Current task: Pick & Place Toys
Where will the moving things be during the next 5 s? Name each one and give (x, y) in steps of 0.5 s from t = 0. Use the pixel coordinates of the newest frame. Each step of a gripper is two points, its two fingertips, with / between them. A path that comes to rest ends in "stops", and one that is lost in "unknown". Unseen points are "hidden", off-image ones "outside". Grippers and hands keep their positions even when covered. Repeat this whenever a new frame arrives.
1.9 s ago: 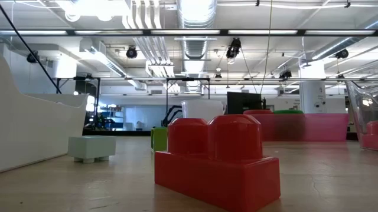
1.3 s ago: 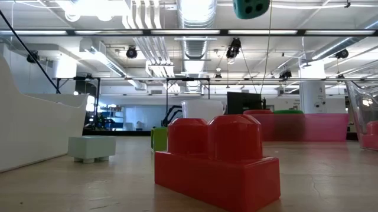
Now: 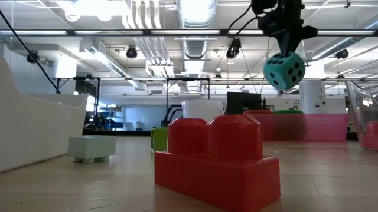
teal foam die: (284, 71) (285, 74) (292, 57) (300, 21) (298, 0) hidden (288, 13) (306, 52) (319, 86) (320, 96) (325, 101)
robot's right gripper: (286, 57)/(288, 58) (286, 61)/(288, 62) (293, 46)/(295, 48) outside/(317, 3) outside outside (298, 0)/(298, 2) (308, 47)/(309, 47) (319, 72)/(321, 72) (318, 82)/(320, 82) (321, 88)/(323, 87)

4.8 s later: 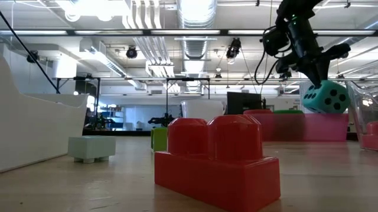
teal foam die: (325, 100) (325, 102) (325, 105) (328, 107) (332, 109) (331, 109) (331, 109) (331, 109) (331, 112) (332, 121) (332, 121)
pink translucent bin: (296, 127) (297, 127) (297, 127) (301, 127) (305, 127) stops
robot's right gripper: (322, 86)/(324, 86) (316, 85)/(318, 84) (315, 89)/(318, 89) (322, 93)/(324, 93) (328, 97)/(330, 96) (317, 97)/(330, 93) (308, 83)/(319, 81) (320, 81)/(320, 81) (326, 91)/(326, 91) (323, 92)/(323, 92) (264, 5)/(264, 5)

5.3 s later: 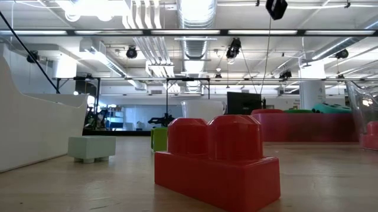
robot's right gripper: outside outside (213, 33)/(213, 33) (193, 59)/(193, 59) (173, 72)/(180, 84) (189, 85)/(201, 88) (186, 108)/(199, 110) (198, 119)/(210, 119) (191, 116)/(203, 117) (188, 115)/(206, 118) (187, 119)/(213, 122)

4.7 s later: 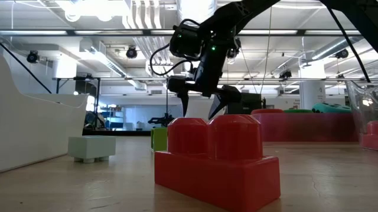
small teal block: hidden hidden hidden hidden hidden hidden hidden hidden (244, 59) (348, 11) hidden
robot's right gripper: (185, 115)/(208, 118) (188, 120)/(213, 124) (188, 130)/(213, 132) (195, 132)/(210, 134) (198, 135)/(211, 136) (197, 135)/(210, 136) (198, 137)/(207, 137) (196, 127)/(204, 128) (234, 48)/(239, 55) outside outside

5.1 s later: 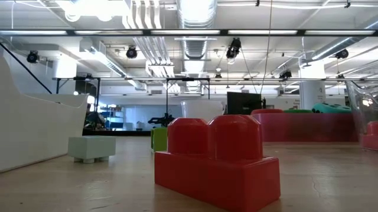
robot's left gripper: outside outside outside outside outside (123, 3)/outside outside (143, 19)/outside (155, 66)/(155, 46) (155, 107)/(159, 99) (165, 116)/(165, 115)

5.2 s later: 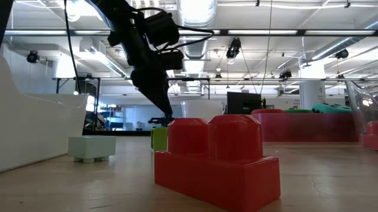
green toy block: hidden hidden hidden hidden hidden (163, 135) (173, 66) hidden hidden hidden hidden
robot's left gripper: (172, 113)/(170, 113) (171, 128)/(164, 133) (173, 135)/(160, 143) (168, 138)/(158, 144) (165, 140)/(161, 143) (157, 138)/(155, 138) (165, 81)/(163, 68) outside outside outside outside
robot's right gripper: outside outside outside outside outside outside/(374, 45) outside/(284, 27) outside outside outside outside

